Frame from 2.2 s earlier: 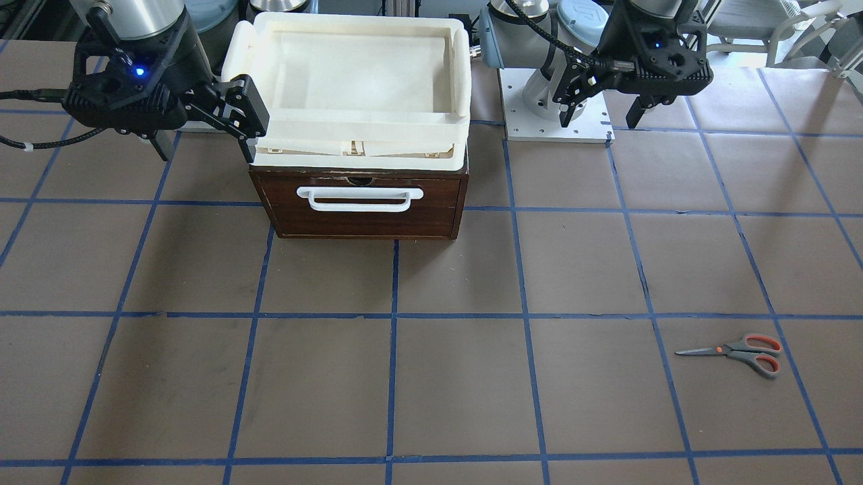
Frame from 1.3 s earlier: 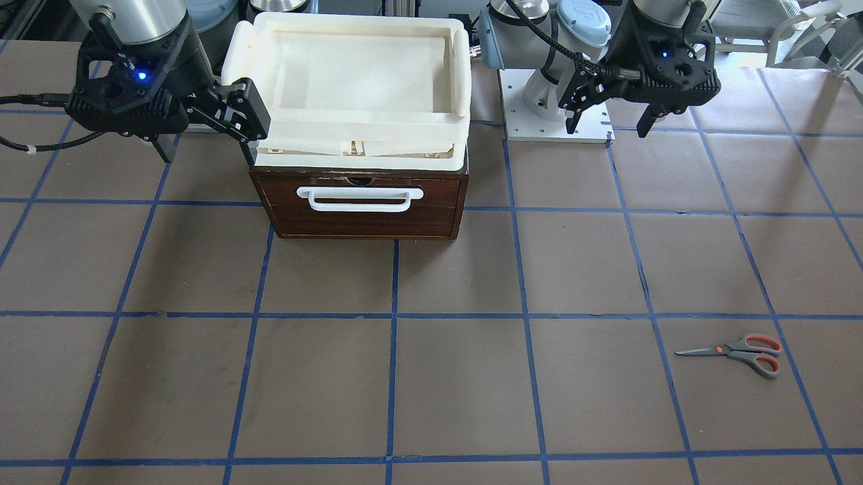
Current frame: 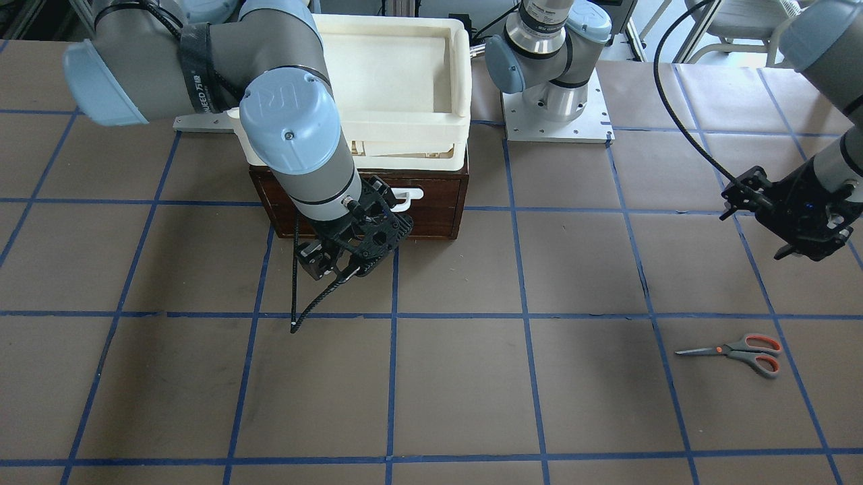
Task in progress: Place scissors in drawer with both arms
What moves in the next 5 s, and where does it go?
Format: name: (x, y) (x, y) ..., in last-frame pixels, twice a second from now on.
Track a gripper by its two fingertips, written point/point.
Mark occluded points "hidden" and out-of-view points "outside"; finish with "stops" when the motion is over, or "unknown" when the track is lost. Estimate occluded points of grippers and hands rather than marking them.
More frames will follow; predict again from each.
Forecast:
robot's left gripper: (772, 253)/(722, 217) (785, 300)/(749, 256) (774, 334)/(752, 288) (762, 361)/(745, 317) (755, 373)/(741, 330) (741, 378)/(728, 336) (739, 376)/(727, 334) (734, 370)/(725, 337) (730, 361)/(725, 343) (735, 358)/(731, 342) (739, 352)/(735, 336)
robot's right gripper: (378, 228)/(336, 267) (358, 212)/(333, 262) (347, 204)/(339, 256) (349, 212)/(348, 263) (360, 212)/(360, 262) (359, 203)/(358, 252) (355, 189)/(354, 239) (356, 195)/(355, 243) (357, 201)/(356, 249) (353, 208)/(352, 256) (352, 213)/(350, 262)

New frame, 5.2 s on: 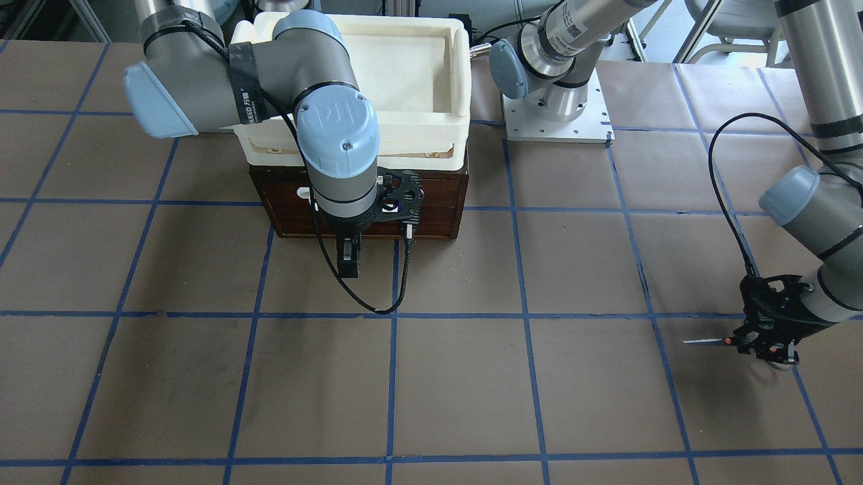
grey and orange scissors: (746, 344) (745, 342) (745, 341) (740, 335) (731, 323) (702, 286) (655, 243) (608, 223) (582, 212) stops
wooden drawer with white handle: (361, 186) (361, 186) (361, 186) (361, 187) (361, 189) (361, 193) (361, 200) (360, 207) (360, 210) stops
robot's left gripper: (739, 351)/(735, 336) (738, 350)/(734, 335) (738, 348)/(734, 332) (737, 347)/(733, 332) (735, 341)/(731, 325) (700, 299)/(697, 281) (637, 244)/(633, 226) (587, 223)/(584, 205) (571, 218)/(568, 200) stops
robot's right gripper: (352, 214)/(350, 264) (343, 206)/(340, 253) (341, 202)/(338, 249) (343, 203)/(340, 249) (347, 213)/(345, 259) (351, 225)/(349, 275) (355, 243)/(353, 293) (355, 259)/(352, 310) (356, 265)/(353, 318) (354, 256)/(352, 309) (353, 257)/(351, 308)

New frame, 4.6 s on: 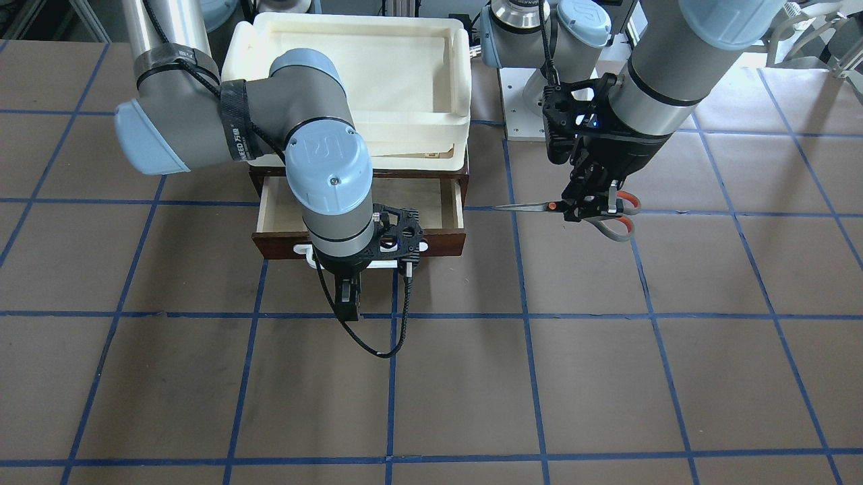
grey and orange scissors: (577, 212) (576, 212) (575, 212) (574, 212) (574, 212) (573, 212) (573, 212) (570, 213) (535, 222) (461, 230) (397, 238)
wooden drawer with white handle: (360, 210) (360, 215) (360, 221) (360, 226) (361, 231) (362, 237) (363, 241) stops
robot's left gripper: (569, 218)/(567, 200) (568, 218)/(565, 200) (567, 218)/(565, 200) (566, 218)/(564, 200) (565, 219)/(563, 200) (565, 219)/(562, 201) (564, 219)/(562, 201) (564, 219)/(561, 201) (541, 225)/(538, 207) (452, 239)/(449, 221) (386, 250)/(382, 234)
robot's right gripper: (354, 255)/(351, 307) (354, 259)/(352, 310) (356, 270)/(354, 321) (355, 285)/(352, 337) (356, 292)/(354, 344) (358, 299)/(356, 351) (359, 314)/(356, 366) (352, 305)/(346, 358) (266, 249)/(234, 304) (223, 216)/(153, 251) (231, 203)/(155, 212)

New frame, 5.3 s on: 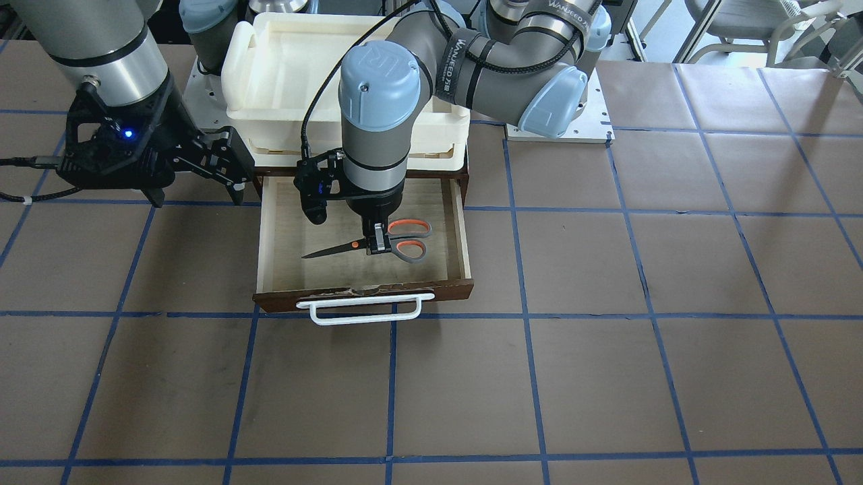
robot's left gripper: (372, 251)/(369, 235) (365, 246)/(363, 230) (366, 247)/(364, 231) (367, 256)/(361, 216) (375, 250)/(365, 202) (471, 225)/(440, 176) (598, 178)/(539, 139) (657, 155)/(586, 145) (642, 142)/(577, 144) stops
robot's right gripper: (239, 200)/(166, 202) (239, 162)/(167, 158) (244, 147)/(173, 143) (207, 150)/(134, 144) (198, 150)/(125, 142) (200, 147)/(128, 139) (224, 149)/(153, 142) (229, 156)/(156, 151) stops

